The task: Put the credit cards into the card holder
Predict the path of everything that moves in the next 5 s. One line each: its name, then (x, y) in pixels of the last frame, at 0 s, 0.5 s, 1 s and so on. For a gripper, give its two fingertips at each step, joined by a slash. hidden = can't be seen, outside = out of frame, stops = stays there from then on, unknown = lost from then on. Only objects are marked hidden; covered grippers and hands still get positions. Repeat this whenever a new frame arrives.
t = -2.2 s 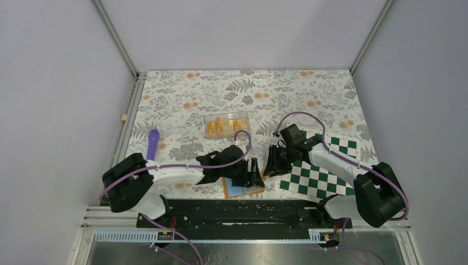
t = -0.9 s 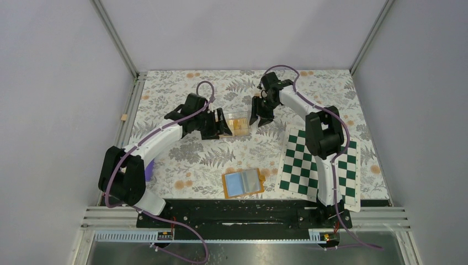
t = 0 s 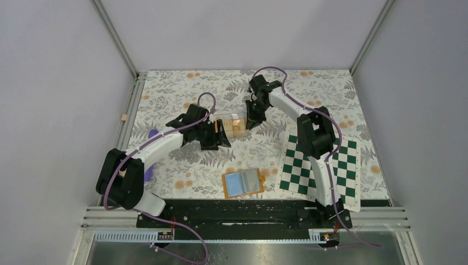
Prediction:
clear plastic card box: (224, 126) (230, 146) stops
orange credit card: (236, 126) (241, 146) (238, 149) stops
robot's left gripper: (219, 148)/(230, 145) (221, 147)/(232, 144) (231, 152)/(239, 149) (234, 152)/(240, 151) (238, 153)/(240, 152) stops
robot's right gripper: (247, 129)/(248, 129) (253, 148)/(254, 148) (247, 152)/(251, 152) (247, 154)/(250, 154) (248, 155)/(251, 156) stops

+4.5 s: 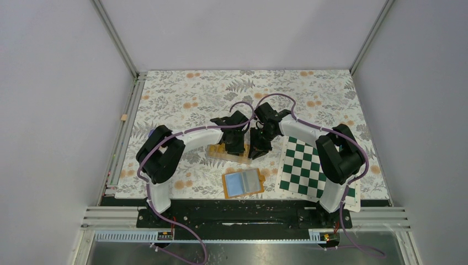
orange credit card: (240, 150) (240, 150) (240, 150) hidden hidden (238, 137) (241, 150) (244, 158) (248, 157) (261, 163) (268, 169)
robot's left gripper: (239, 154)/(242, 154) (240, 153)/(241, 153) (243, 150)/(244, 150) (248, 150)/(249, 150) (248, 153)/(248, 153) (242, 136)/(242, 136) (240, 164)/(241, 164) (245, 162)/(245, 162) (245, 164)/(247, 162) (230, 167)/(237, 166) (230, 162)/(237, 162)
robot's right gripper: (249, 158)/(252, 158) (249, 158)/(252, 158) (249, 158)/(252, 158) (249, 158)/(252, 158) (250, 157)/(253, 157) (254, 146)/(269, 149) (256, 159)/(261, 163) (249, 160)/(250, 162) (247, 160)/(247, 160) (263, 165)/(263, 165) (270, 171)/(270, 171)

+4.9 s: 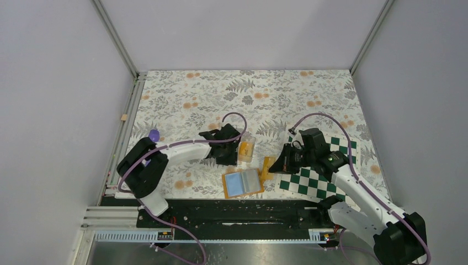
clear plastic card box: (233, 147) (235, 137) (238, 127) stops
orange credit card: (268, 168) (269, 172) (271, 175) (256, 175) (246, 170) (246, 171) (248, 172) (251, 173) (254, 172) stops
orange card holder with blue sleeves: (243, 183) (243, 183) (243, 183) (243, 183) (243, 183) (245, 183) (248, 182) (251, 182) (253, 182) stops
robot's left gripper: (229, 164)/(236, 164) (241, 147)/(249, 147) (236, 157)/(245, 156) (221, 183)/(229, 180) (219, 187)/(223, 186) (225, 188)/(228, 187) (227, 188)/(229, 187) (230, 188)/(231, 188) (233, 188)/(234, 188) stops
robot's right gripper: (269, 170)/(269, 170) (274, 175)/(274, 175) (272, 177)/(272, 177) (258, 177)/(258, 177) (246, 171)/(246, 171) (246, 173)/(246, 173) (250, 174)/(250, 174) (252, 175)/(252, 175) (256, 173)/(256, 173) stops

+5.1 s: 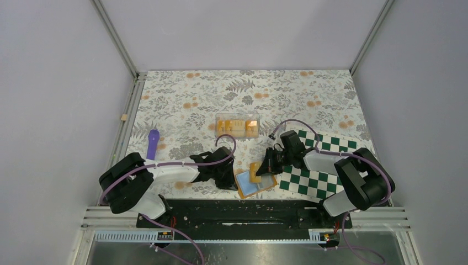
orange credit card: (256, 173) (257, 174) (260, 180) (259, 182) (258, 182) (258, 183) (259, 183) (257, 184) stops
robot's right gripper: (257, 174)/(257, 174) (258, 176)/(258, 176) (261, 182)/(261, 182) (261, 183)/(261, 183) (260, 184)/(260, 184) (260, 184)/(260, 184) (262, 184)/(262, 184) (258, 185)/(258, 185) (259, 185)/(261, 186) (251, 189)/(256, 189) (246, 187)/(255, 189)

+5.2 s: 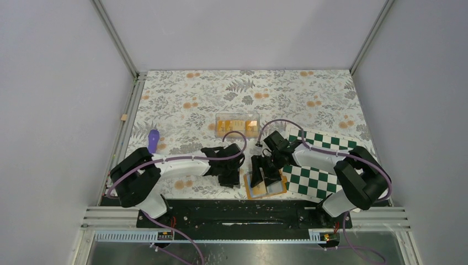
orange credit card: (258, 187) (261, 189) (255, 190) (250, 189) (251, 188) (251, 189) (250, 189) (250, 189) (249, 188) (244, 186) (248, 186)
orange card holder with blue sleeves: (265, 184) (268, 185) (263, 186) (258, 187) (259, 187) (259, 188) (258, 188) (257, 188) (253, 186) (245, 185) (242, 185)
robot's left gripper: (233, 186)/(239, 186) (240, 185)/(249, 184) (246, 184)/(254, 182) (240, 183)/(247, 181) (240, 184)/(247, 182) (240, 185)/(246, 183) (242, 182)/(248, 180) (245, 183)/(250, 182) (248, 182)/(249, 182) (237, 180)/(238, 180) (247, 180)/(254, 180)

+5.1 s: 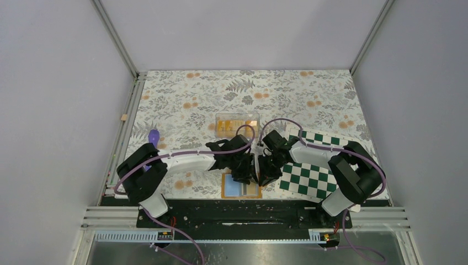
clear plastic card box: (237, 125) (237, 125) (237, 125) (237, 125) (236, 129) (236, 149) (235, 158) (229, 160) stops
robot's left gripper: (250, 183)/(258, 182) (252, 178)/(260, 176) (233, 157)/(240, 155) (227, 166)/(234, 163) (224, 169)/(232, 166) (220, 166)/(230, 163) (222, 166)/(232, 163) (234, 163)/(243, 161) (235, 165)/(242, 164) (236, 166)/(240, 165) (238, 165)/(238, 165)
robot's right gripper: (260, 185)/(262, 185) (262, 179)/(268, 179) (260, 133)/(271, 135) (258, 126)/(266, 128) (258, 132)/(259, 132) (259, 150)/(260, 150) (255, 161)/(259, 162) (248, 163)/(253, 164) stops

